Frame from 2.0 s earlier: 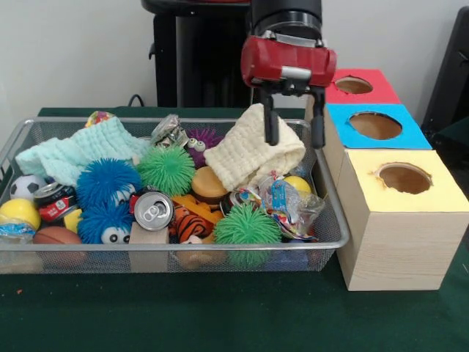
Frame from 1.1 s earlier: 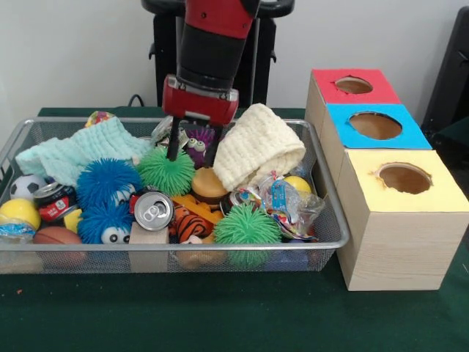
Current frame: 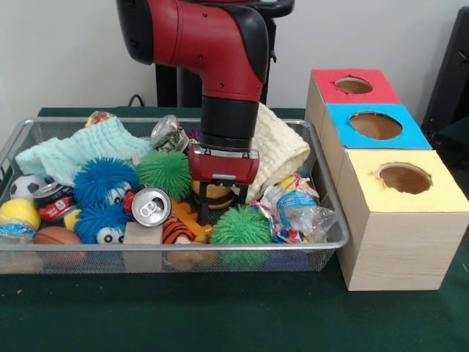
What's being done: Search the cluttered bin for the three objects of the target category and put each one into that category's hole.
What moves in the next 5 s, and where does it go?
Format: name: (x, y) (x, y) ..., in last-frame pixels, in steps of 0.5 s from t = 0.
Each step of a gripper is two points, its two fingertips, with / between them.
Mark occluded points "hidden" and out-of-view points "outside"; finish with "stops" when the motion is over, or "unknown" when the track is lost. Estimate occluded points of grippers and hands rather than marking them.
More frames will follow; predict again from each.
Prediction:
brown plush monkey: (191, 254) (181, 253) (189, 252) (189, 252) (189, 252) (189, 253) (189, 253) (192, 253) (199, 254) (202, 257) (201, 258)
gripper: (231, 226)/(205, 225) (222, 229)/(196, 228) (222, 221)/(195, 220) (210, 213)/(180, 211) (194, 234)/(164, 233) (193, 256)/(163, 254) (194, 254)/(164, 253) (199, 248)/(171, 247) (211, 245)/(183, 245) (210, 259)/(182, 258) (195, 261)/(194, 261)

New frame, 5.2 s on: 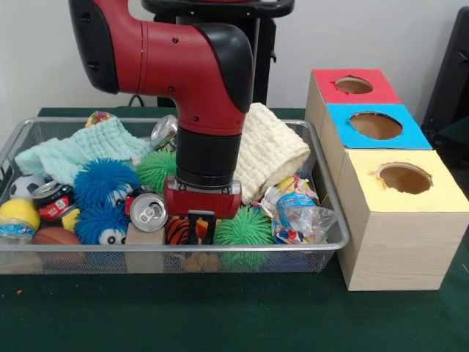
brown plush monkey: (201, 259) (231, 222) (246, 168) (248, 124) (263, 106) (289, 98) (318, 81) (338, 55) (350, 48) (350, 59) (348, 73)
gripper: (196, 260)/(195, 260) (220, 229)/(219, 229) (246, 155)/(245, 155) (247, 108)/(246, 108) (255, 101)/(254, 101) (284, 96)/(283, 96) (313, 80)/(312, 80) (336, 48)/(335, 48) (345, 43)/(344, 43) (343, 56)/(342, 56) (339, 76)/(339, 75)

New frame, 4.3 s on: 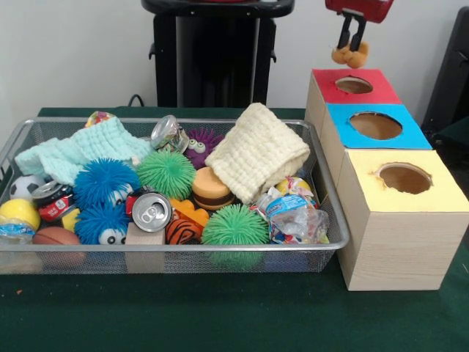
brown plush monkey: (350, 54) (349, 69) (348, 80) (346, 78) (344, 75) hidden hidden hidden hidden hidden hidden
gripper: (344, 51)/(343, 51) (340, 72)/(339, 72) (341, 80)/(340, 79) (345, 85)/(339, 83) (349, 84)/(327, 77) (356, 55)/(333, 46) (363, 54)/(338, 46) (318, 77)/(290, 66) (251, 109)/(216, 95) (199, 142)/(162, 128) (186, 203)/(151, 191)

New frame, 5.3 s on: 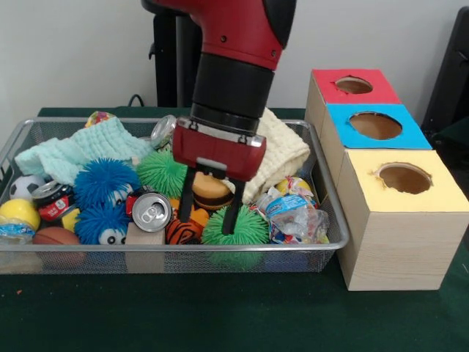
crushed black and red soda can: (149, 209) (149, 209) (149, 209) (149, 209) (149, 209) (152, 207) (155, 207) (152, 208) (152, 208) (153, 208) (165, 209)
gripper: (219, 232)/(186, 223) (238, 237)/(207, 229) (226, 228)/(195, 219) (193, 223)/(163, 212) (163, 227)/(135, 215) (157, 225)/(130, 213) (179, 217)/(151, 206) (191, 210)/(163, 199) (178, 213)/(151, 203) (179, 221)/(151, 210) (201, 228)/(173, 219)

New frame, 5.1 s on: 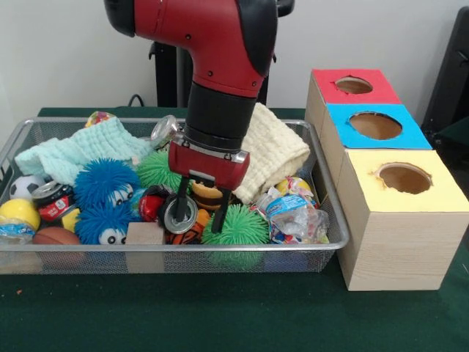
crushed black and red soda can: (168, 209) (166, 209) (165, 209) (164, 208) (164, 208) (161, 207) (159, 205) (154, 201) (134, 197) (121, 198) (121, 212)
gripper: (206, 230)/(178, 221) (226, 239)/(199, 231) (221, 241)/(194, 234) (224, 233)/(196, 226) (222, 223)/(193, 215) (209, 233)/(182, 225) (206, 238)/(180, 231) (203, 236)/(176, 228) (183, 210)/(157, 199) (151, 204)/(126, 192) (152, 216)/(129, 206)

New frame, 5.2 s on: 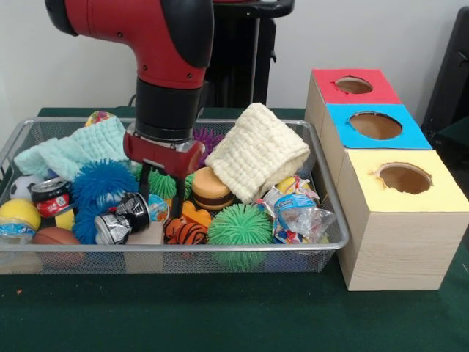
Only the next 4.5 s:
striped plush tiger: (185, 233) (185, 233) (185, 233) (184, 236) (183, 237) (184, 238) (183, 242) (181, 243) (173, 239) (171, 227)
gripper: (160, 216)/(136, 206) (202, 212)/(175, 206) (217, 225)/(191, 219) (222, 239)/(196, 234) (211, 239)/(185, 234) (202, 236)/(175, 230) (202, 245)/(176, 239) (189, 251)/(163, 244) (171, 246)/(170, 246) (168, 225)/(167, 224)

